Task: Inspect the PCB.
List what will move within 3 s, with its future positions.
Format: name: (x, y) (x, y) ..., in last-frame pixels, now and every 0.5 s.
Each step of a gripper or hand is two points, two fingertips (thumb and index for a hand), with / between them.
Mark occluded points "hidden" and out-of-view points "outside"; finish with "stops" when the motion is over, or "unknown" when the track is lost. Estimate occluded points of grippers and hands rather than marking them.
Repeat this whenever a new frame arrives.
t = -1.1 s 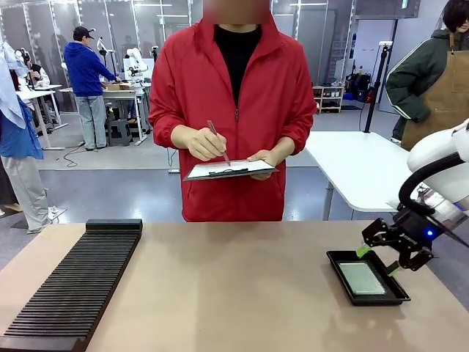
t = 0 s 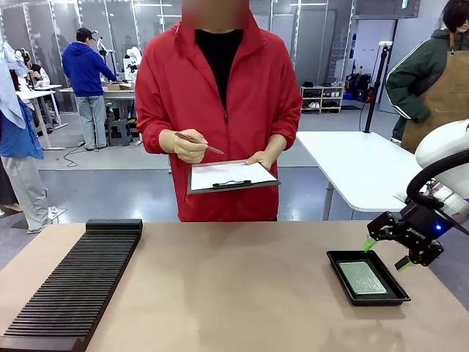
clipboard with white paper: (232, 177) (239, 180) (245, 175) (245, 165) (238, 157) (230, 153) (226, 151)
reddish pen: (199, 143) (202, 149) (213, 141) (225, 142) (225, 143) (217, 146) (210, 148)
hand on the left: (207, 143)/(205, 148) (208, 147)/(208, 153) (218, 140)/(218, 145) (234, 145)/(231, 150) (234, 146)/(229, 151) (217, 145)/(210, 150) (202, 143)/(193, 150)
hand on the right: (246, 162)/(250, 172) (250, 164)/(254, 174) (258, 161)/(260, 172) (262, 156)/(262, 168) (255, 151)/(249, 160) (248, 148)/(240, 156) (244, 148)/(237, 155)
robot's right gripper: (395, 268)/(365, 249) (395, 268)/(365, 249) (402, 249)/(377, 222) outside/(465, 201) outside outside outside

